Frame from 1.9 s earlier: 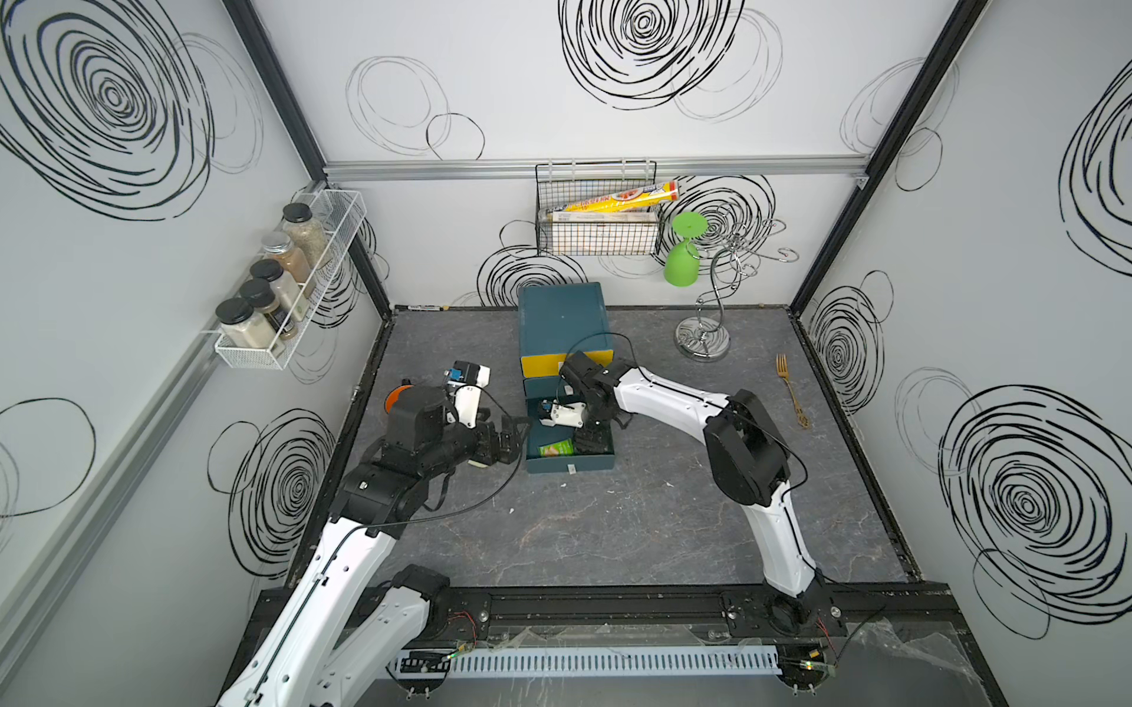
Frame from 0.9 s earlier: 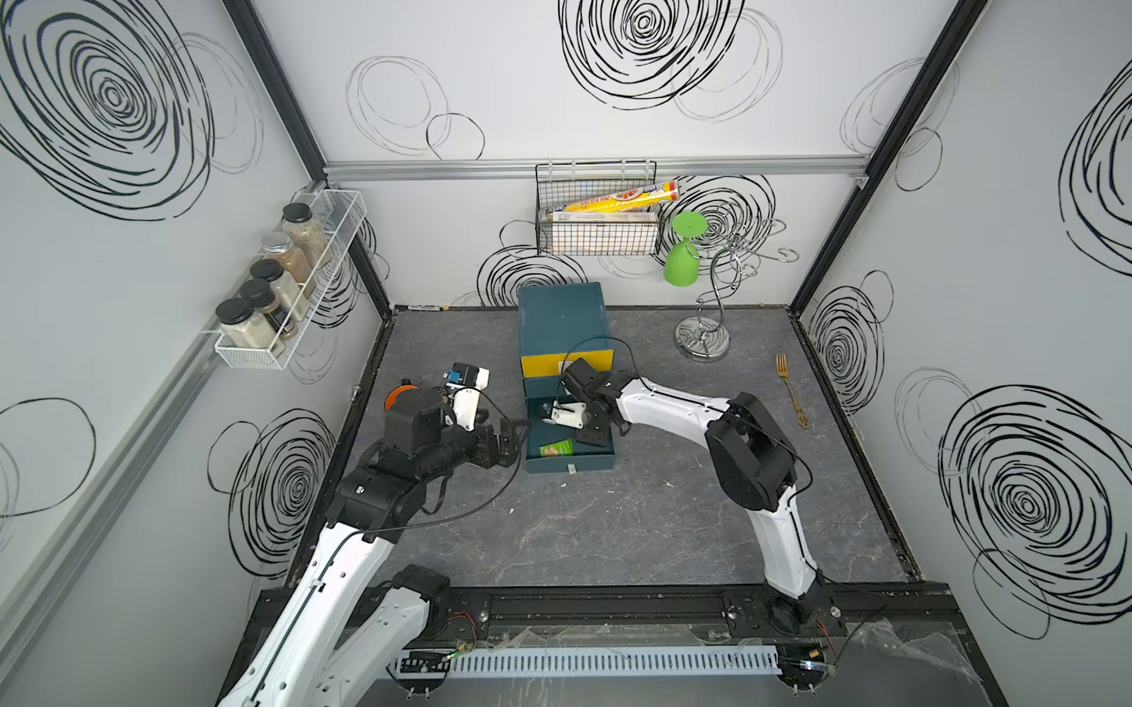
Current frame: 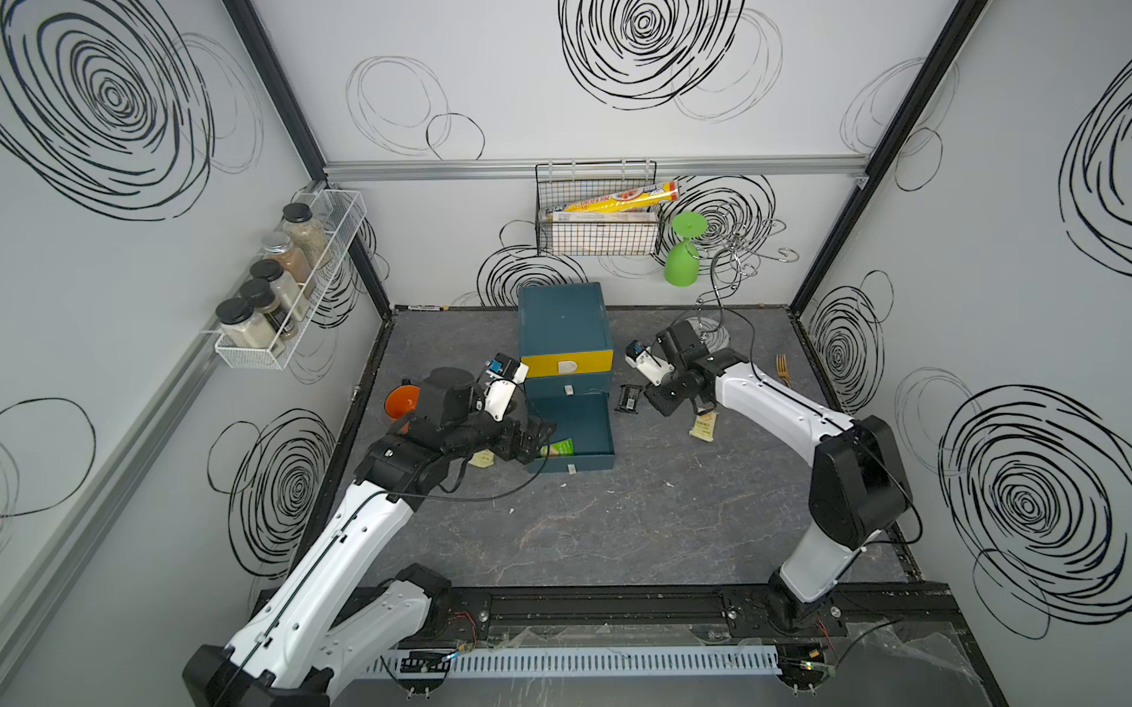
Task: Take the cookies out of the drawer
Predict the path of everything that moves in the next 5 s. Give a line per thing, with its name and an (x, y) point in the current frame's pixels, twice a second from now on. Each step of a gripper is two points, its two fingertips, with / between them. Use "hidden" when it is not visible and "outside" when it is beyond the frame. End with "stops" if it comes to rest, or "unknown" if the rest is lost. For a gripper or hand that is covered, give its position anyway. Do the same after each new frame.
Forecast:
left gripper: (547, 449)/(554, 428) (555, 454)/(569, 437) stops

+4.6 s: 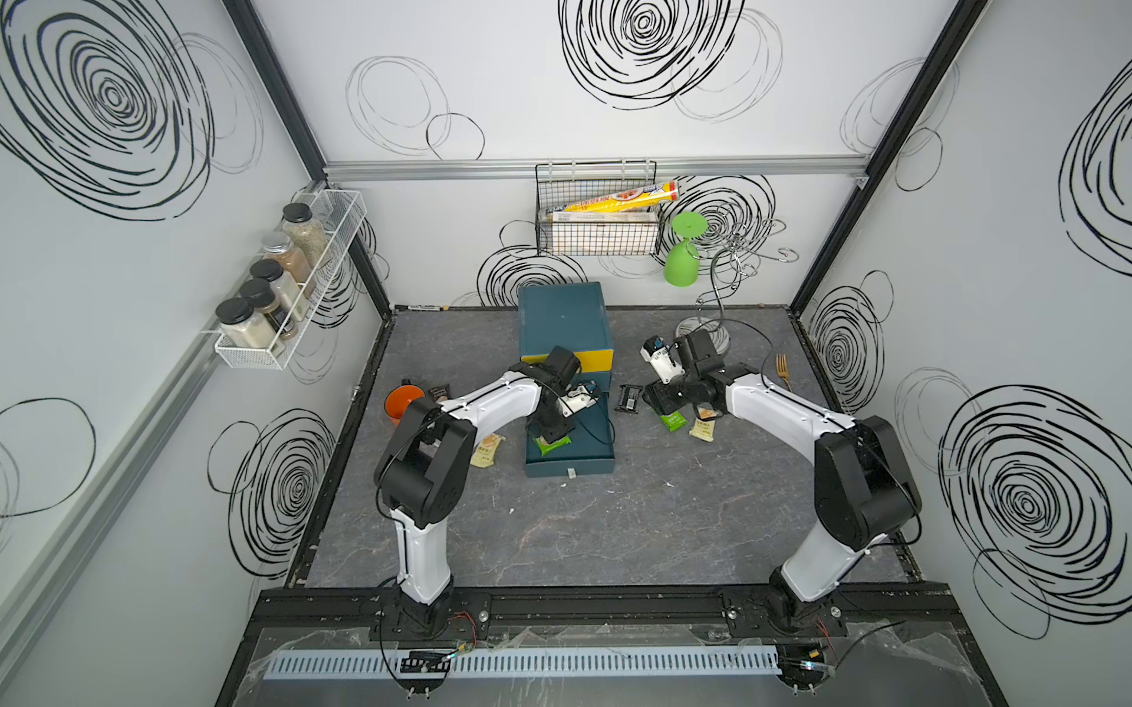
green cookie packet: (552, 442) (550, 442) (548, 442) (547, 442) (546, 441) (549, 435) (558, 422) (537, 371) (478, 378) (489, 400) (494, 404)
left gripper: (550, 444)/(564, 435) (553, 448)/(564, 439) (550, 449)/(560, 441) (548, 448)/(556, 442) (548, 446)/(555, 441) (551, 441)/(559, 435) (560, 429)/(567, 423) (533, 383)/(538, 376) (483, 380)/(490, 376) (488, 399)/(498, 397) (486, 384)/(500, 380)

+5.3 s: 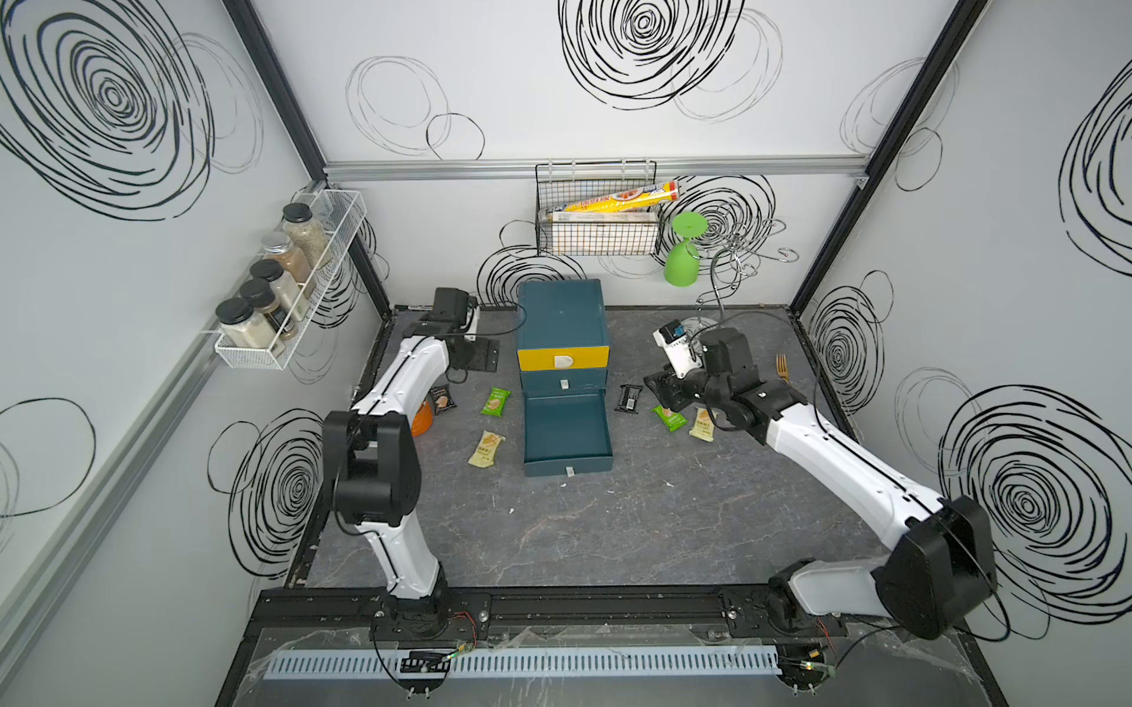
teal drawer: (568, 435) (568, 435) (568, 435) (568, 435) (567, 430) (566, 408) (563, 384) stops
left gripper: (483, 369)/(499, 364) (537, 333)/(545, 319) (560, 339)/(569, 325) (562, 343)/(571, 329) (562, 343)/(571, 329) (563, 343)/(572, 329) (565, 343)/(574, 329) (570, 344)/(581, 329) (560, 342)/(574, 317) (504, 375)/(508, 337) (465, 433)/(454, 393)
right gripper: (644, 382)/(663, 407) (614, 470)/(635, 511) (584, 489)/(601, 538) (571, 478)/(579, 527) (570, 467)/(576, 510) (570, 437)/(572, 472) (567, 405)/(569, 437) (568, 399)/(573, 431) (594, 410)/(606, 448) (678, 407)/(680, 445) (760, 408)/(751, 445)

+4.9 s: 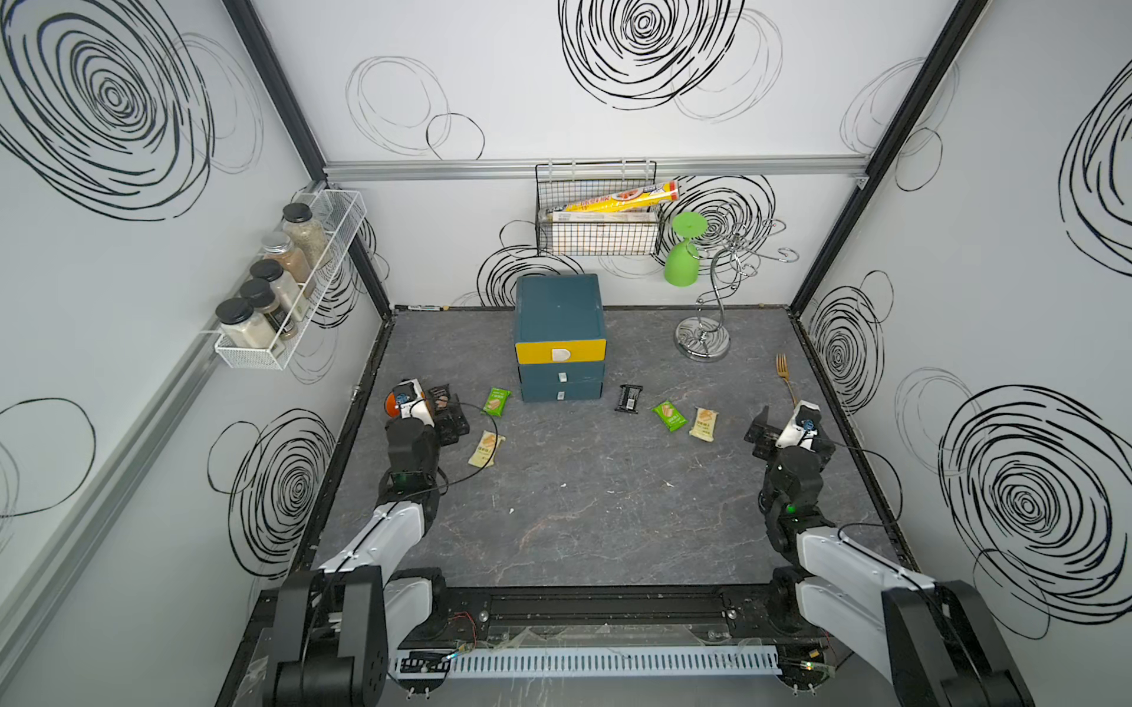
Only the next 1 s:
left gripper: (462, 433)/(449, 391) (478, 433)/(472, 403) (478, 430)/(472, 398)
right gripper: (764, 408)/(753, 445) (745, 407)/(741, 444) (743, 398)/(739, 437)

